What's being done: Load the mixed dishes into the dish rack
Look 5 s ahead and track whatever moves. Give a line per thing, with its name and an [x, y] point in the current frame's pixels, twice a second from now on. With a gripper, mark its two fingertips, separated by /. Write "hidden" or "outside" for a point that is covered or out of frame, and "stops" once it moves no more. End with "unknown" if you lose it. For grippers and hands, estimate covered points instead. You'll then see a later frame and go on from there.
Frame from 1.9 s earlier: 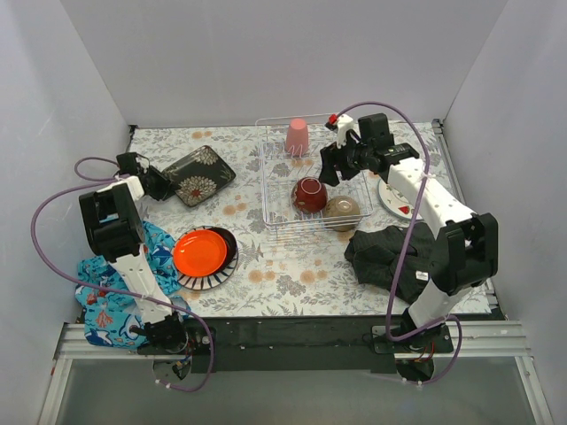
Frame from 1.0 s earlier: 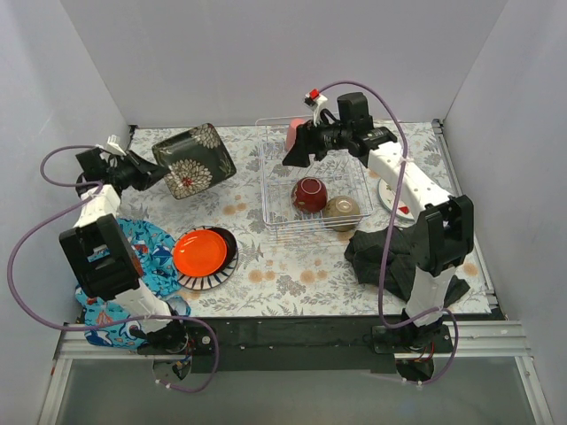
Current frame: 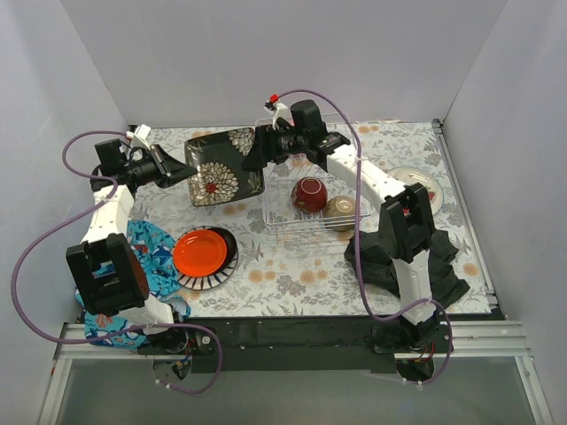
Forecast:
dark square floral plate: [224, 166] [230, 166] [291, 129] [321, 128] [345, 131] [350, 131] [349, 136] stops
robot's left gripper: [196, 170]/[197, 169] [194, 171]/[202, 161] [183, 149]/[193, 137] [180, 153]/[189, 140] [181, 162]/[190, 148] [180, 164]/[189, 150] [180, 166]/[188, 152] [180, 173]/[188, 158] stops
robot's right gripper: [242, 164]/[256, 160] [253, 154]/[253, 154] [309, 126]/[309, 126] [339, 112]/[339, 112] [359, 120]/[359, 120] [366, 121]/[366, 121] [366, 125]/[367, 125] [363, 130]/[363, 130] stops

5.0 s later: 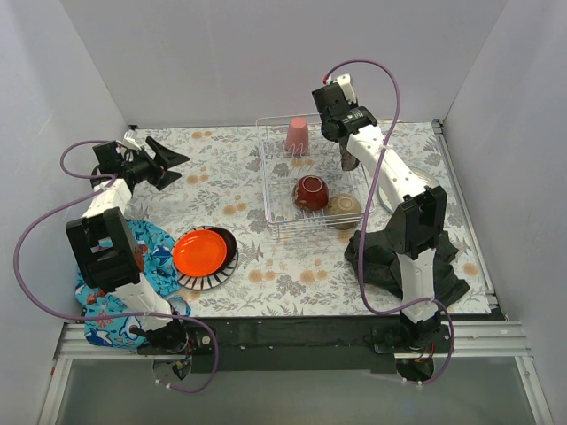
dark square floral plate: [348, 137] [347, 139] [343, 147] [342, 148] [342, 148] [342, 148] [342, 148] [342, 148] [344, 147] stops
robot's left gripper: [180, 174]/[188, 158] [181, 175]/[188, 159] [182, 179]/[190, 163] [182, 180]/[190, 165] [180, 187]/[190, 173] stops
robot's right gripper: [361, 130]/[361, 130] [362, 132]/[362, 132] [353, 134]/[360, 133] [348, 124]/[361, 122] [346, 121]/[353, 119] [343, 131]/[350, 128] [339, 116]/[354, 110] [344, 125]/[357, 118] [355, 123]/[355, 123] stops

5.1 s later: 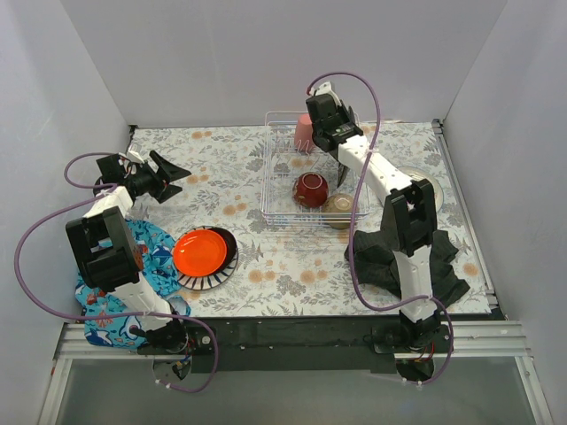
robot's left gripper: [181, 188]/[190, 172] [182, 188]/[190, 172] [183, 191]/[191, 175] [177, 193]/[189, 183] [175, 225]/[188, 222] [182, 241]/[187, 241] [184, 240]/[193, 241] [181, 244]/[191, 244] [180, 256]/[188, 256] stops
robot's right gripper: [355, 126]/[355, 126] [355, 123]/[355, 123] [348, 119]/[357, 116] [319, 122]/[347, 108] [295, 148]/[315, 129] [297, 164]/[315, 147] [302, 167]/[320, 151] [304, 170]/[321, 153] [304, 175]/[321, 158] [304, 179]/[321, 162] [305, 182]/[321, 165]

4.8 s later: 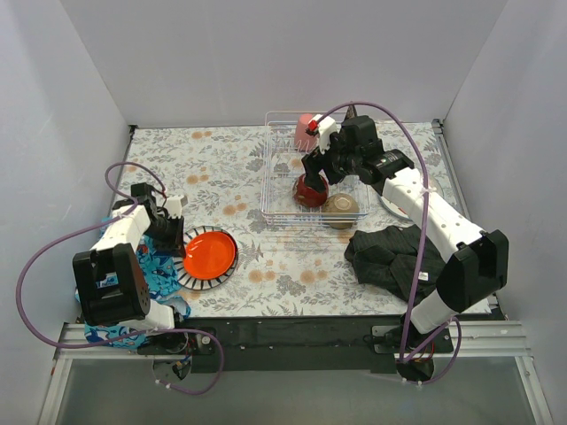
orange plate: [209, 255] [206, 251] [206, 242] [207, 250] [207, 251] [207, 251] [206, 248] [207, 243] [207, 240] [213, 217] [264, 147]
robot's left gripper: [183, 255]/[185, 255] [182, 240]/[183, 240] [185, 226]/[186, 227] [186, 229]/[188, 230] [178, 242]/[193, 245] [183, 245]/[190, 246] [185, 246]/[187, 246] [183, 228]/[185, 229] [188, 227]/[189, 228] [161, 193]/[182, 196] [207, 177]/[208, 177]
robot's right gripper: [305, 182]/[321, 165] [300, 181]/[316, 164] [252, 213]/[255, 193] [226, 216]/[227, 198] [225, 220]/[226, 203] [226, 222]/[228, 205] [226, 222]/[228, 205] [223, 227]/[223, 211] [216, 234]/[217, 227] [221, 213]/[221, 213] [286, 118]/[286, 118]

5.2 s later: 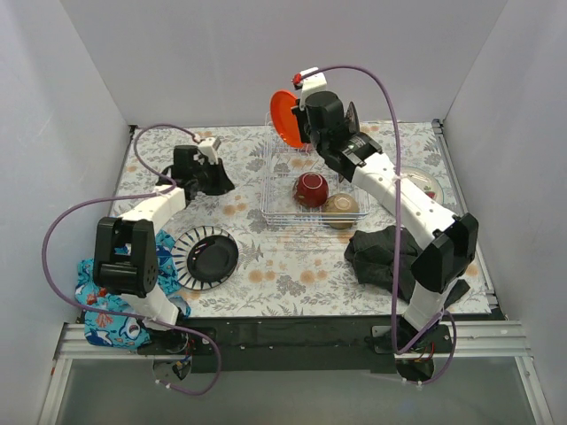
orange plate: [288, 119] hidden [339, 135] [341, 140] [341, 149] [342, 150] hidden hidden hidden [342, 151] [342, 151]
round black plate: [213, 259] [213, 259] [213, 259] [213, 259] [213, 259] [213, 259] [213, 259] [215, 257] [223, 260] [227, 250] [225, 247]
tan bowl: [340, 211] [346, 210] [353, 209] stops
robot's left gripper: [232, 186]/[233, 186] [270, 201]/[271, 201] [260, 207]/[274, 209] [244, 214]/[260, 216] [208, 206]/[228, 206] [199, 222]/[213, 228] [198, 240]/[211, 246] [201, 247]/[210, 251] [207, 247]/[208, 248] [208, 231]/[209, 232] [207, 227]/[208, 228]
robot's right gripper: [305, 120]/[305, 120] [340, 129]/[340, 129] [353, 132]/[353, 132] [350, 138]/[350, 138] [337, 150]/[353, 143] [317, 157]/[336, 148] [314, 179]/[332, 170] [313, 182]/[332, 171] [308, 184]/[325, 173] [269, 200]/[274, 188] [236, 225]/[236, 213]

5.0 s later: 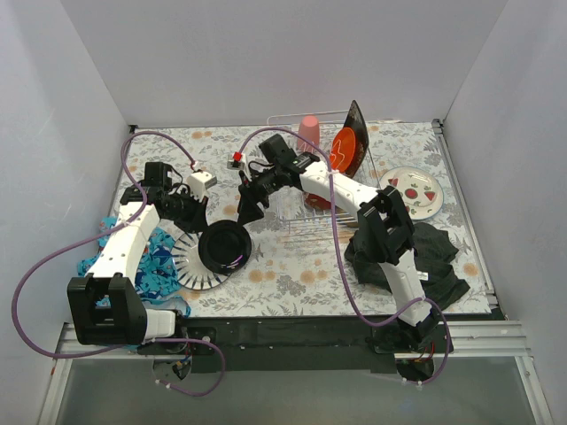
round black plate: [225, 247] [225, 245] [229, 207] [252, 142] hidden hidden hidden [333, 152] hidden [335, 151] [335, 151]
robot's left gripper: [207, 228]/[208, 229] [208, 225]/[209, 226] [172, 178]/[197, 178] [169, 173]/[191, 167] [173, 187]/[196, 181] [174, 188]/[196, 183] [173, 190]/[196, 185] [176, 200]/[199, 197] [168, 230]/[188, 231] [172, 239]/[188, 241] [185, 245]/[190, 246]
robot's right gripper: [237, 223]/[238, 212] [234, 226]/[235, 225] [245, 187]/[245, 187] [317, 122]/[317, 122] [355, 128]/[355, 128] [360, 131]/[360, 131] [351, 139]/[351, 139] [347, 143]/[355, 140] [311, 192]/[328, 181] [306, 203]/[321, 193] [307, 206]/[321, 197]

